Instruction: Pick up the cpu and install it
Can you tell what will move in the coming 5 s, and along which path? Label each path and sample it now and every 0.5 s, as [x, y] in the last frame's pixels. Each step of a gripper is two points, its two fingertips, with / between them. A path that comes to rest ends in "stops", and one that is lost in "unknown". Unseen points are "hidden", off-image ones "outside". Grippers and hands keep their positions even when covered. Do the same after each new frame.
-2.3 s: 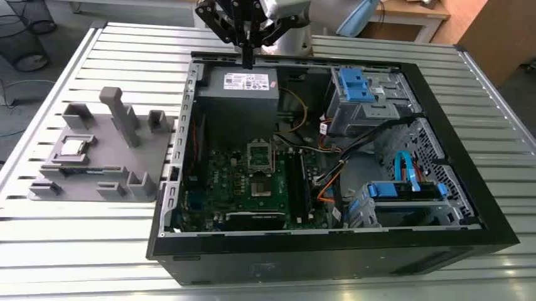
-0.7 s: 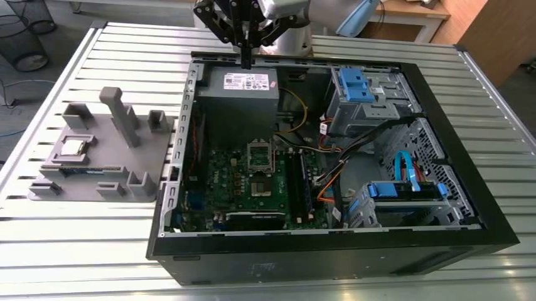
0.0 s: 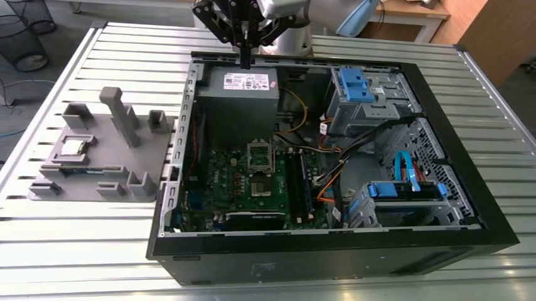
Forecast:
gripper: [247, 68]/[247, 68] [246, 68]/[245, 68] [243, 68]/[243, 68] [241, 68]/[241, 68] [241, 68]/[240, 68] [240, 68]/[240, 68] [239, 68]/[239, 68] [236, 68]/[235, 68] stops

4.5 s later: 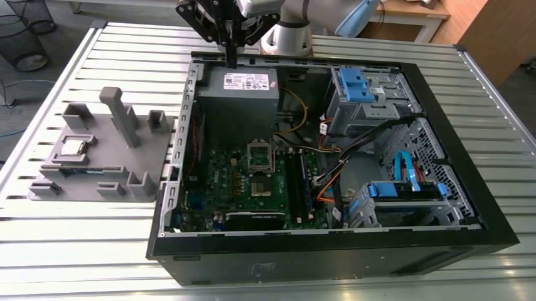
gripper: [234, 68]/[233, 68] [232, 68]/[232, 68] [231, 68]/[230, 68] [229, 68]/[228, 68] [227, 68]/[227, 68] [226, 68]/[225, 68] [224, 68]/[224, 68] [223, 68]/[223, 68] stops

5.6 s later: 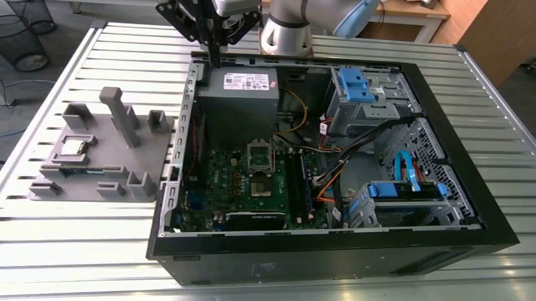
gripper: [218, 68]/[218, 67] [217, 67]/[216, 67] [215, 67]/[214, 67] [212, 67]/[212, 67] [209, 67]/[208, 67] [205, 67]/[205, 67] [201, 67]/[200, 67] [196, 67]/[195, 67] [191, 67]/[191, 67] [187, 67]/[187, 67] [183, 67]/[183, 67]

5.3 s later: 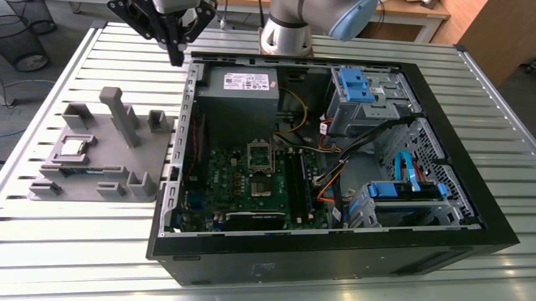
gripper: [181, 67]/[181, 67] [177, 67]/[176, 67] [173, 67]/[172, 67] [168, 67]/[168, 67] [164, 67]/[164, 67] [160, 67]/[159, 67] [155, 66]/[155, 66] [151, 66]/[150, 66] [146, 66]/[146, 66] [142, 66]/[141, 66] [138, 66]/[137, 66]

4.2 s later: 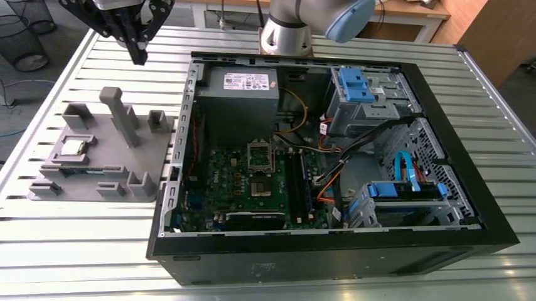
gripper: [145, 66]/[144, 66] [140, 66]/[140, 66] [136, 66]/[135, 66] [131, 66]/[131, 66] [127, 66]/[126, 66] [122, 66]/[122, 66] [118, 66]/[118, 66] [114, 66]/[113, 66] [110, 66]/[109, 66] [105, 66]/[105, 66] [101, 65]/[101, 65]

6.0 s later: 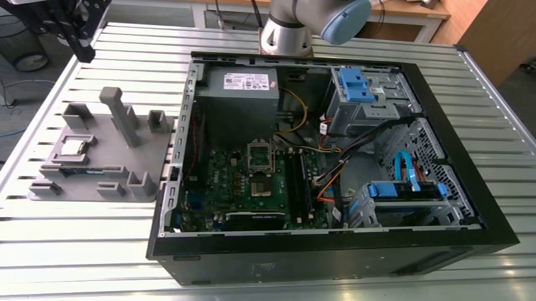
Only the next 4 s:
gripper: [93, 65]/[92, 65] [88, 65]/[88, 65] [84, 65]/[84, 65] [80, 65]/[80, 65] [76, 65]/[76, 65] [72, 65]/[72, 65] [69, 65]/[69, 65] stops

